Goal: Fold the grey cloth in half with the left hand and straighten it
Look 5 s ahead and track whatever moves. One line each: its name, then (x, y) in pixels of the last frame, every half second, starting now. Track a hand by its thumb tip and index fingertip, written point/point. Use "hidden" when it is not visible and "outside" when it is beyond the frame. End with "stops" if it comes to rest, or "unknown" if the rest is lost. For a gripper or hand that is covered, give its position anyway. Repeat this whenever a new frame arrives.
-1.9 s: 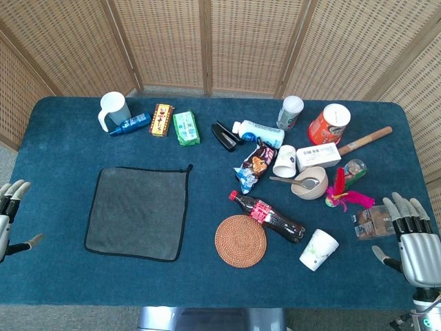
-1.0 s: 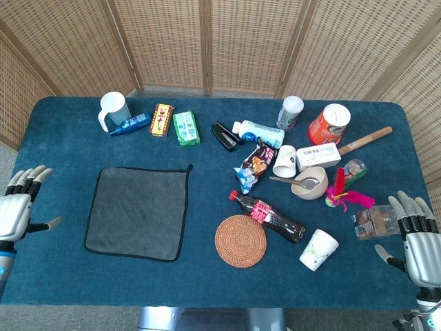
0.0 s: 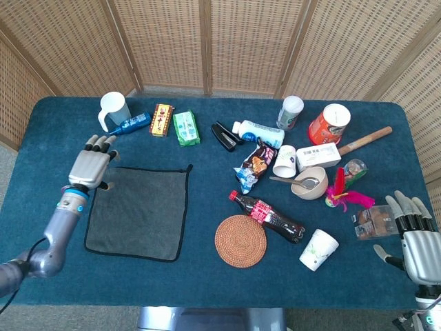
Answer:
left robot hand: (113, 185)/(118, 157) (130, 184)/(137, 156) (140, 184)/(148, 158) (142, 184)/(149, 161) (141, 185)/(148, 165) (141, 184)/(147, 169) (140, 183)/(146, 171) (137, 186)/(143, 174) (135, 192)/(142, 180) (136, 201)/(143, 190) (135, 212)/(142, 203)

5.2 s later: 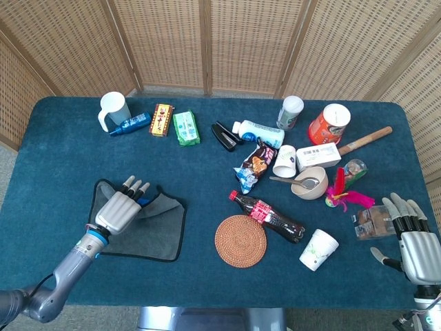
grey and blue cloth: (136, 223) (135, 230) (134, 232) stops
left robot hand: (135, 217)/(141, 208) (134, 232)/(142, 223) (129, 239)/(137, 232) (131, 245)/(139, 238) (132, 248)/(141, 241) (133, 250)/(143, 243) (132, 253)/(144, 244) (125, 259)/(147, 237) (120, 263)/(148, 235) (115, 260)/(147, 228) (115, 260)/(145, 227)

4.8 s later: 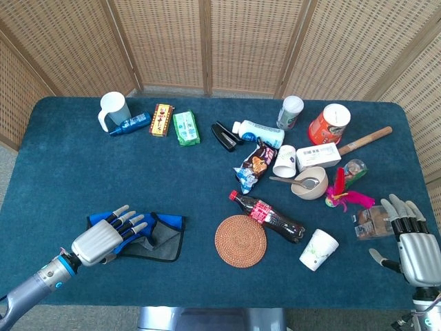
left robot hand: (116, 256)/(147, 224) (114, 266)/(143, 232) (116, 263)/(143, 230) (117, 258)/(141, 228) (117, 254)/(133, 231) (117, 247)/(128, 229) (116, 238)/(129, 220) (110, 235)/(123, 216) (104, 246)/(120, 225) (100, 260)/(117, 239) (99, 266)/(116, 247)

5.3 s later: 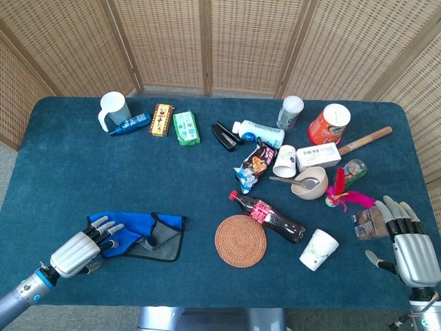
left robot hand: (101, 263)/(117, 245) (105, 262)/(120, 244) (106, 260)/(115, 247) (105, 257)/(112, 246) (103, 253)/(109, 244) (97, 247)/(107, 235) (95, 250)/(109, 234) (96, 257)/(111, 241) (101, 258)/(112, 245) (103, 257)/(111, 247) (100, 253)/(108, 243)

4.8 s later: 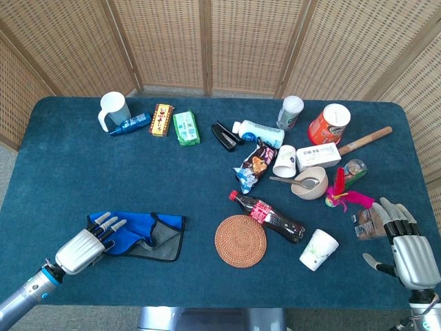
left robot hand: (103, 256)/(110, 246) (96, 248)/(104, 239) (92, 246)/(100, 237) (88, 246)/(113, 219) (89, 247)/(112, 215) (95, 237)/(115, 202) (124, 229)/(141, 206) (143, 227)/(160, 208) (146, 226)/(160, 210) (150, 225)/(163, 211) (151, 224)/(162, 212)

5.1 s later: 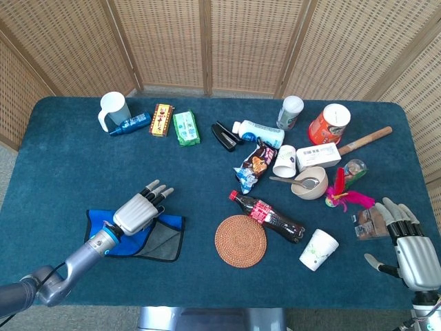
left robot hand: (151, 223)/(162, 212) (151, 223)/(164, 209) (151, 223)/(166, 207) (151, 223)/(165, 208) (152, 223)/(165, 210) (152, 222)/(163, 210) (152, 222)/(163, 210) (153, 221)/(167, 207) (154, 221)/(168, 208) (157, 221)/(168, 210) (162, 226)/(172, 215)

